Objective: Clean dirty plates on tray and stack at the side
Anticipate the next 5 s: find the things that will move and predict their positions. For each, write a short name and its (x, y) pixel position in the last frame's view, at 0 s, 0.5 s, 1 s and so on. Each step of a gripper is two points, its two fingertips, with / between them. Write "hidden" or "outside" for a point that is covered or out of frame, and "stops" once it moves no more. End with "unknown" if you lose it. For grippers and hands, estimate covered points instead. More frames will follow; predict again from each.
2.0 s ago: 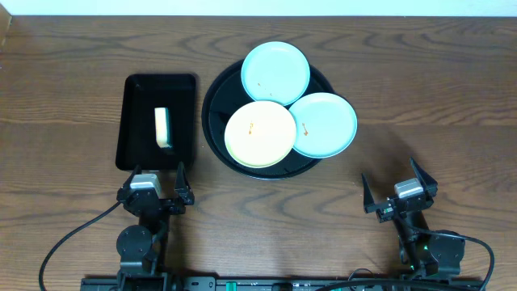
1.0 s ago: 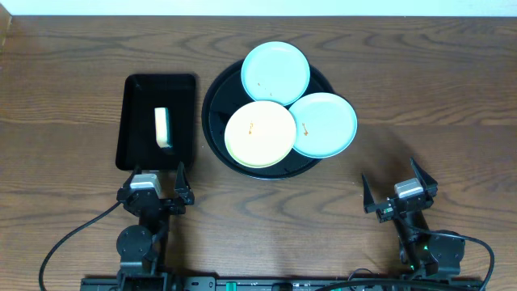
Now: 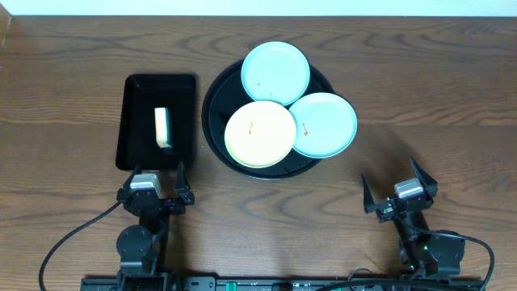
yellow and green sponge: (163, 128) (163, 128) (163, 128) (163, 128) (163, 128) (163, 128) (163, 128) (163, 128) (163, 128) (154, 128) (147, 130)
robot's left gripper: (143, 167)/(182, 165) (143, 167)/(182, 165) (148, 170)/(187, 169) (128, 146)/(175, 144) (144, 105)/(166, 102) (160, 117)/(169, 116) (173, 123)/(177, 122) (180, 128)/(182, 127) (174, 127)/(176, 127) (159, 128)/(161, 127) (134, 123)/(155, 120)

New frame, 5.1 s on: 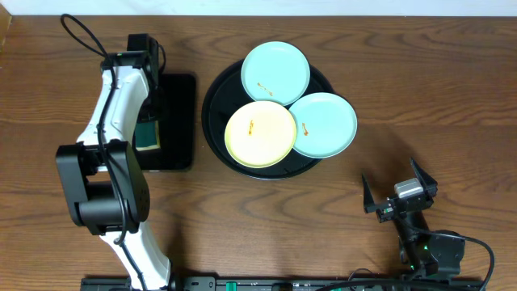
yellow and green sponge: (146, 130) (146, 130) (146, 130) (147, 130) (150, 131) (156, 130) (161, 129) (162, 128) (160, 121) (148, 105) (160, 117)
robot's left gripper: (132, 122)/(154, 118) (136, 128)/(157, 122) (137, 127)/(160, 122) (138, 131)/(161, 127) (149, 132)/(171, 126) (151, 131)/(174, 125) (151, 126)/(173, 120) (158, 126)/(168, 124) (160, 114)/(162, 113) (146, 105)/(148, 104) (158, 114)/(160, 114)
robot's right gripper: (363, 174)/(407, 159) (363, 174)/(407, 159) (363, 174)/(407, 159) (363, 174)/(407, 159) (363, 174)/(407, 159) (363, 174)/(407, 159) (363, 174)/(407, 159) (363, 174)/(407, 159) (363, 171)/(409, 155) (371, 165)/(417, 149) (362, 128)/(385, 124)

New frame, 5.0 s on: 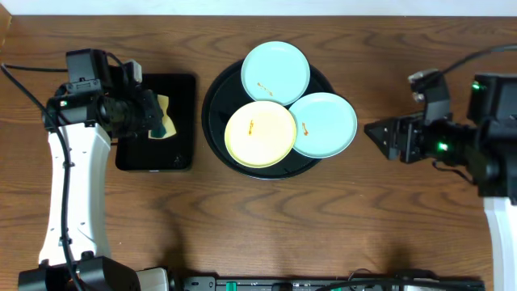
yellow and green sponge: (160, 117) (161, 122) (161, 125) (161, 124) (161, 124) (161, 124) (160, 124) (186, 116) (215, 113) (235, 116) (243, 123)
robot's left gripper: (158, 114)/(160, 114) (159, 121)/(161, 120) (160, 123)/(162, 122) (159, 122)/(161, 121) (159, 122)/(161, 121) (159, 122)/(161, 121) (159, 122)/(161, 121) (178, 111)/(180, 110) (214, 105)/(216, 105) (238, 111)/(240, 111) (243, 124)/(245, 124)
robot's right gripper: (362, 128)/(385, 124) (304, 125)/(325, 120) (287, 121)/(301, 119) (289, 123)/(299, 121) (292, 127)/(298, 126) (291, 128)/(296, 128) (292, 125)/(292, 125) (294, 114)/(294, 114) (294, 124)/(294, 124) (296, 131)/(296, 131) (294, 134)/(294, 134)

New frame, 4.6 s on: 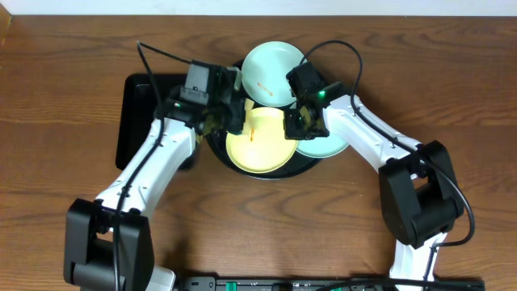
yellow and green sponge: (239, 116) (244, 124) (249, 133) (250, 132) (250, 130) (249, 126) (249, 121) (249, 112) (242, 89) (200, 78) (167, 125)
yellow plate: (262, 140) (261, 140) (261, 140) (261, 139) (261, 138) (261, 138) (261, 137) (261, 137) (259, 134) (265, 114) (311, 56)
robot's left gripper: (242, 114)/(243, 114) (244, 125)/(246, 125) (251, 130)/(252, 130) (252, 134)/(254, 134) (254, 131)/(256, 131) (254, 125)/(256, 126) (252, 118)/(253, 119) (252, 108)/(254, 109) (250, 71)/(252, 71) (189, 90)/(191, 90) (170, 121)/(172, 120)
robot's right gripper: (295, 133)/(295, 133) (294, 134)/(294, 134) (294, 133)/(294, 133) (294, 133)/(294, 133) (294, 133)/(294, 133) (294, 132)/(294, 132) (294, 132)/(294, 132) (294, 132)/(294, 132) (293, 131)/(293, 131) (290, 102)/(290, 102) (360, 48)/(360, 48)

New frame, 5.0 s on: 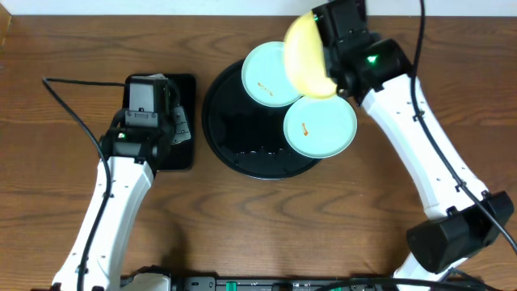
yellow and green sponge: (167, 125) (166, 127) (164, 130) (162, 132) (162, 132) (162, 133) (163, 134) (163, 135) stops
yellow plate: (311, 56) (290, 60) (270, 65) (249, 70) (333, 85) (416, 101) (432, 106) stops
robot's left gripper: (170, 121)/(172, 120) (165, 126)/(167, 125) (158, 126)/(160, 126) (158, 127)/(161, 126) (159, 128)/(161, 128) (159, 128)/(161, 128) (159, 129)/(161, 128) stops
robot's right gripper: (360, 48)/(360, 48) (331, 59)/(331, 59) (287, 79)/(287, 79) (277, 82)/(277, 82) (356, 64)/(356, 64) (472, 108)/(472, 108) (444, 114)/(463, 126) (374, 104)/(390, 106) (339, 120)/(355, 117) (351, 121)/(362, 120) (352, 128)/(353, 128)

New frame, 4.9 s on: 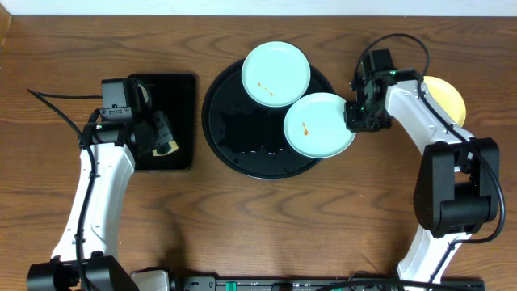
yellow and green sponge: (163, 137) (176, 135) (189, 133) (205, 131) (225, 129) (242, 134) (258, 139) (263, 141) (260, 143) (258, 141) (258, 138)
light blue plate: (320, 125) (300, 127) (280, 130) (268, 133) (270, 138) stops
robot's left gripper: (160, 133)/(162, 132) (160, 132)/(162, 131) (178, 127)/(180, 127) (213, 127)/(214, 127) (225, 124)/(227, 125) (244, 132)/(246, 132) (259, 136)/(261, 136) (260, 144)/(262, 144) (258, 145)/(260, 145) (257, 142)/(259, 142) (256, 135)/(258, 136)
robot's right gripper: (350, 127)/(358, 127) (347, 118)/(347, 118) (305, 118)/(305, 118) (300, 129)/(300, 129) (304, 137)/(304, 137) stops

